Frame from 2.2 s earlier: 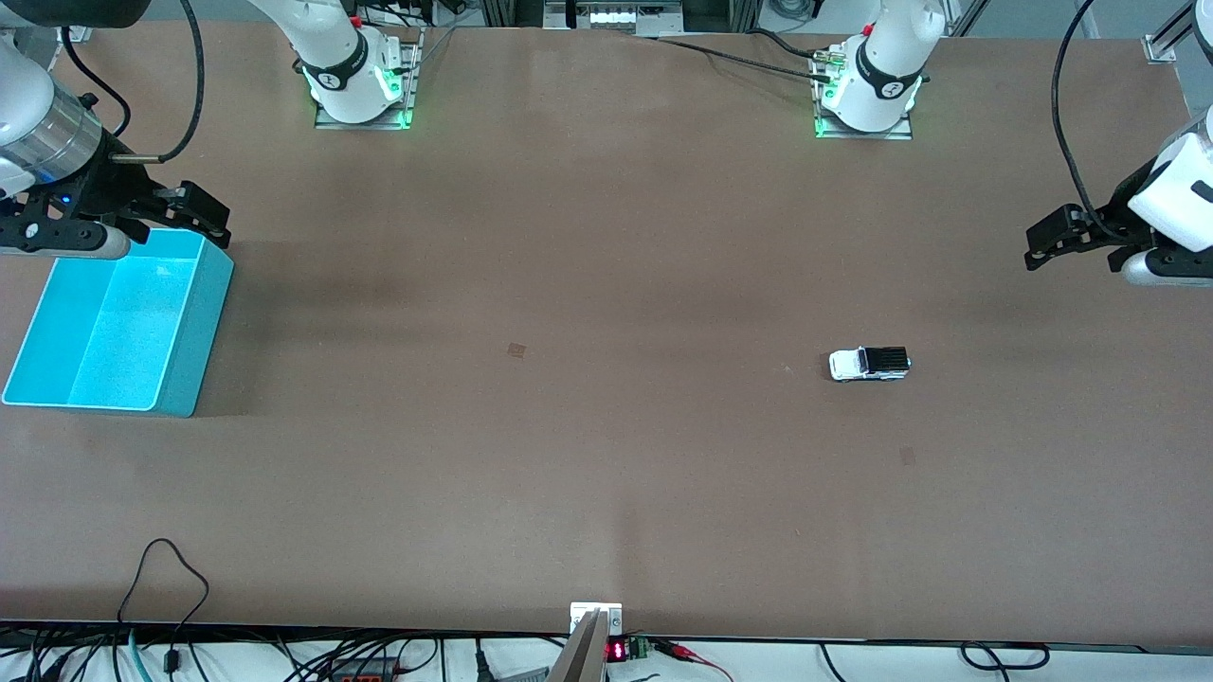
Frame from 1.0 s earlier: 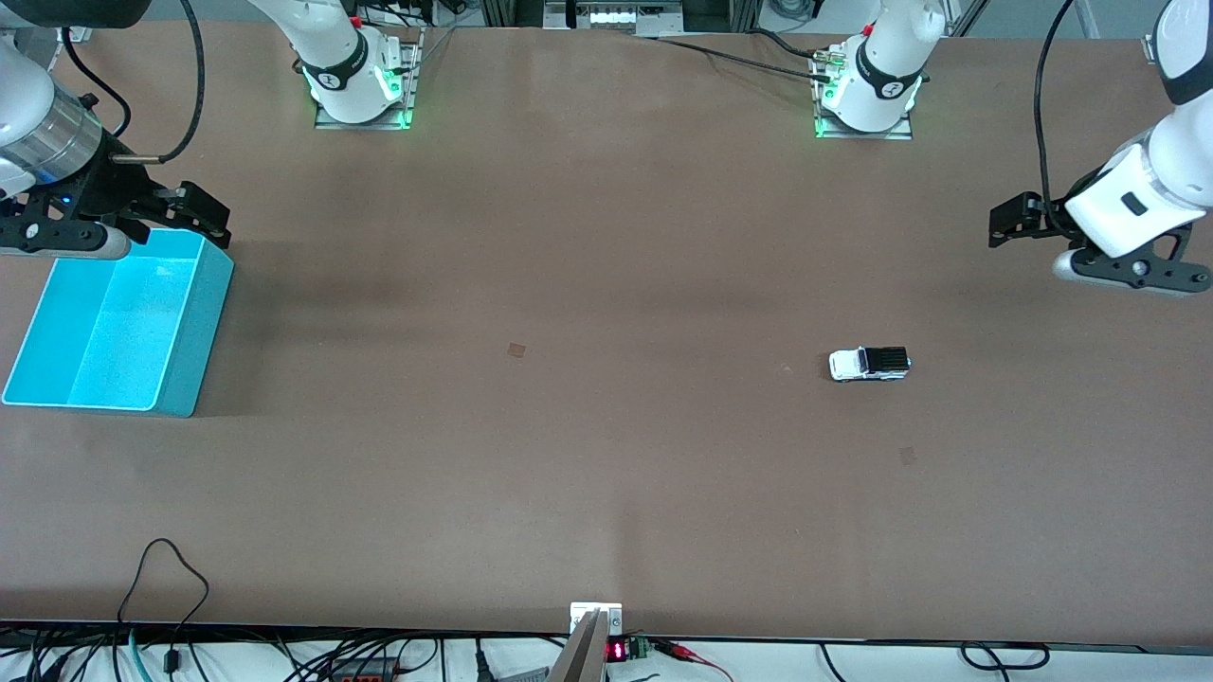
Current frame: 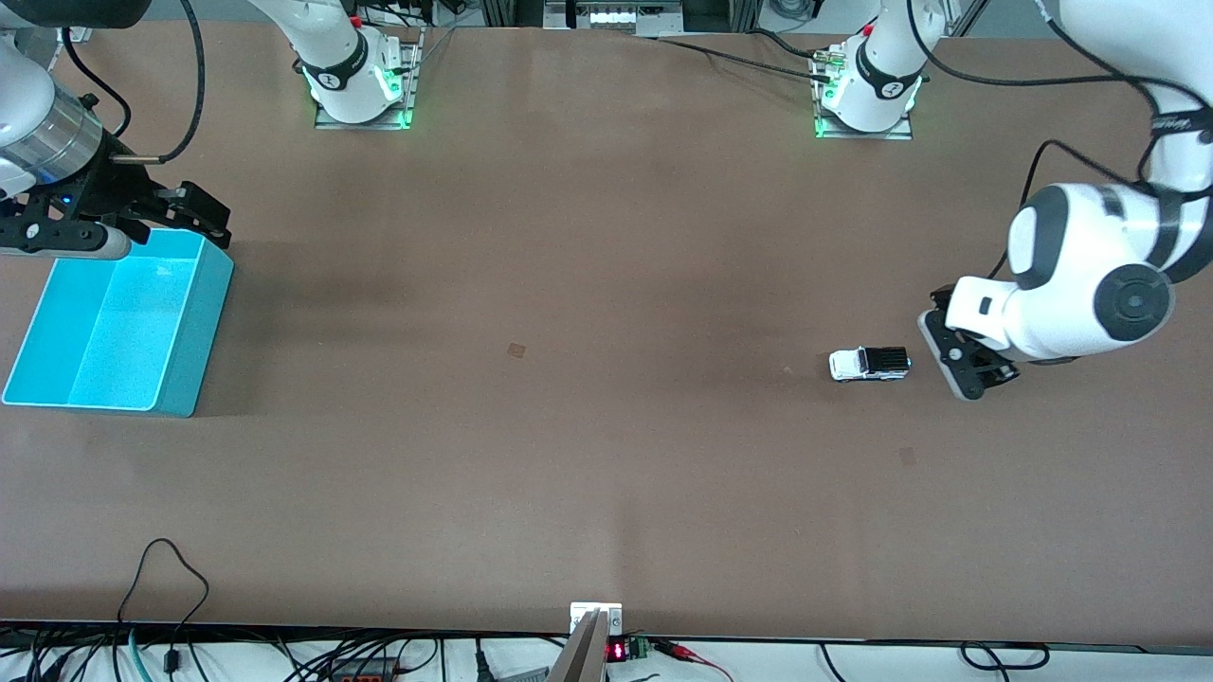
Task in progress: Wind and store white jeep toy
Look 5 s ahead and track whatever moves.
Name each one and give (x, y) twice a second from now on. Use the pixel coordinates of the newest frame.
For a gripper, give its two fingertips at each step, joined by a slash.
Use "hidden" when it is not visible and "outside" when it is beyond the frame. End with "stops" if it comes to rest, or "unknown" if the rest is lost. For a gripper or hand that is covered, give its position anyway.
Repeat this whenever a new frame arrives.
white toy jeep with black roof: (870, 364) (870, 364) (870, 364) (868, 362) (878, 360) (903, 360) (951, 358) (959, 358) (943, 357) (902, 353) (822, 347)
robot's left gripper: (933, 314)/(961, 365) (886, 326)/(901, 375) (878, 331)/(889, 379) (876, 345)/(880, 374) (876, 346)/(877, 372) (911, 347)/(914, 373) (962, 348)/(962, 374) (973, 349)/(973, 374) (974, 339)/(972, 385) (1007, 322)/(1008, 373) (1018, 301)/(1029, 356)

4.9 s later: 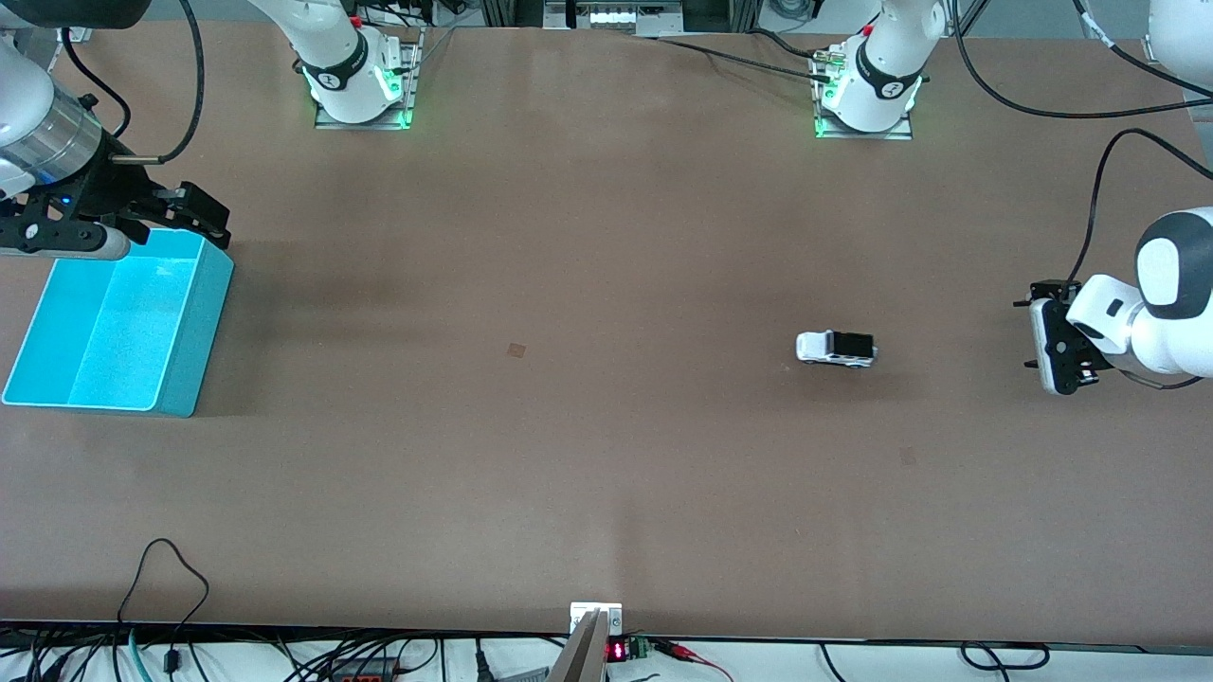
white toy jeep with black roof: (836, 349) (739, 339) (643, 330) (551, 321) (476, 313) (426, 308) (415, 307) stops
robot's left gripper: (1019, 304)/(1029, 359) (1002, 276)/(1027, 329) (974, 255)/(1036, 293) (986, 234)/(1061, 243) (1014, 229)/(1091, 233) (1006, 227)/(1083, 232) (991, 221)/(1069, 229) (992, 219)/(1069, 227) (977, 216)/(1051, 224) (965, 204)/(1039, 214) (967, 203)/(1042, 212)
robot's right gripper: (149, 238)/(223, 242) (149, 238)/(223, 242) (151, 240)/(225, 244) (152, 241)/(225, 245) (152, 241)/(225, 245) (156, 244)/(229, 248) (181, 275)/(249, 252) (238, 308)/(277, 257) (347, 324)/(368, 274) (376, 326)/(395, 279) (399, 336)/(416, 291)

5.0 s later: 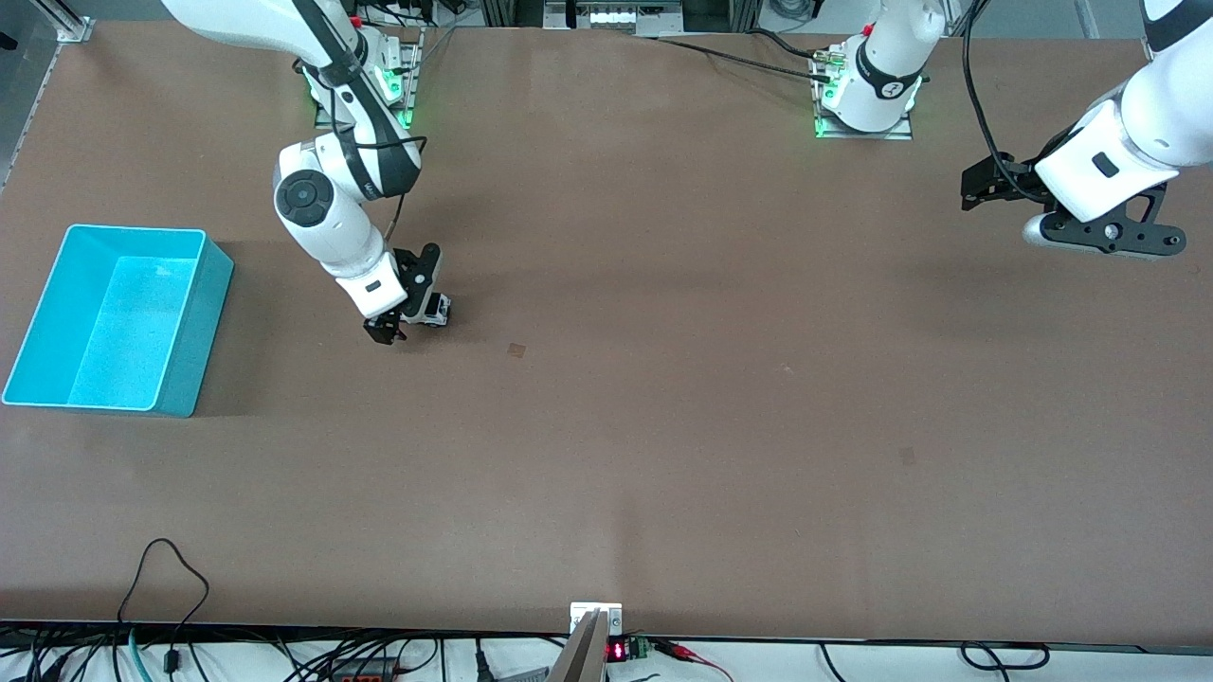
white toy jeep with black roof: (415, 307) (415, 307) (415, 307) (412, 311) (396, 315) (360, 320) (316, 319) (281, 304) (239, 283) (178, 269) (135, 270)
robot's right gripper: (399, 336)/(416, 291) (412, 333)/(428, 290) (413, 327)/(429, 289) (418, 322)/(427, 299) (396, 331)/(408, 307) (352, 337)/(367, 312) (297, 340)/(320, 316) (265, 318)/(295, 303) (225, 297)/(258, 290) (155, 279)/(189, 277) (111, 282)/(143, 283)

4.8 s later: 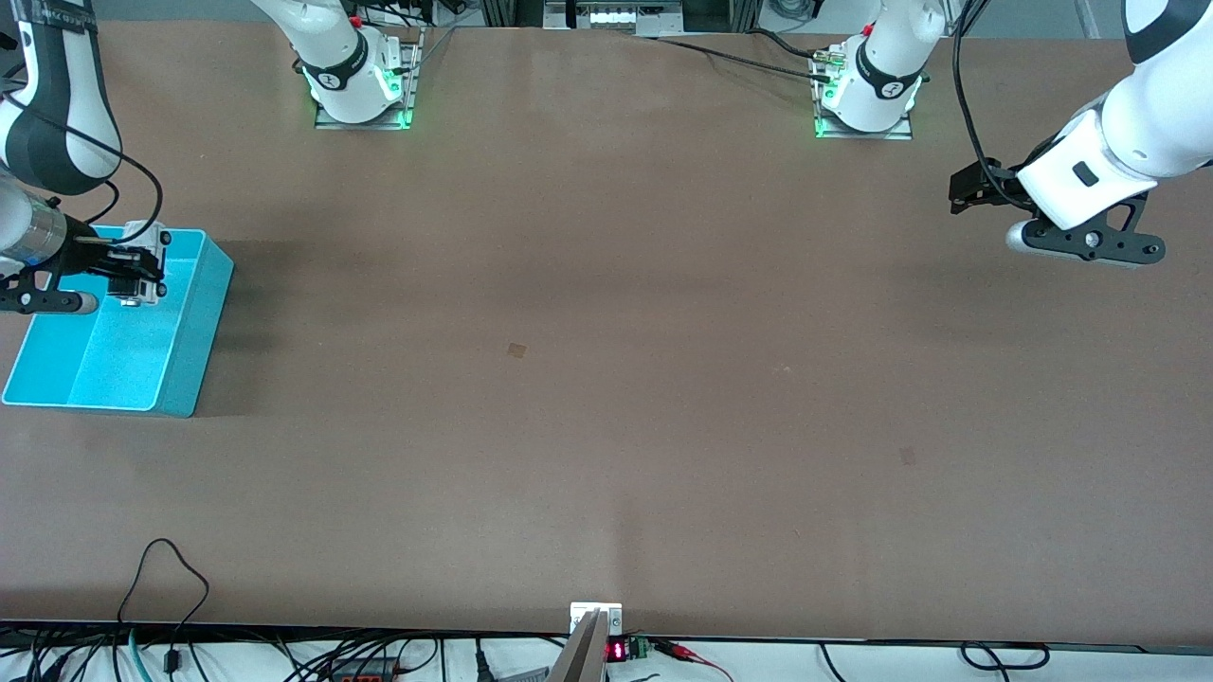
white toy jeep with black roof: (142, 263) (126, 278) (137, 286) (150, 292) stops
robot's left gripper: (957, 206)/(1030, 217) (965, 196)/(1040, 206) (965, 194)/(1041, 206) (967, 195)/(1043, 206) (969, 193)/(1045, 204) (969, 193)/(1045, 204) (978, 196)/(1055, 202) (1020, 223)/(1095, 223) stops
robot's right gripper: (122, 275)/(156, 276) (103, 288)/(135, 289) (120, 300)/(149, 301) (137, 297)/(165, 299) (121, 305)/(170, 305) (98, 317)/(158, 310) (101, 329)/(168, 315) (128, 308)/(199, 294) (124, 266)/(198, 261) (102, 235)/(179, 231) (103, 228)/(180, 223)

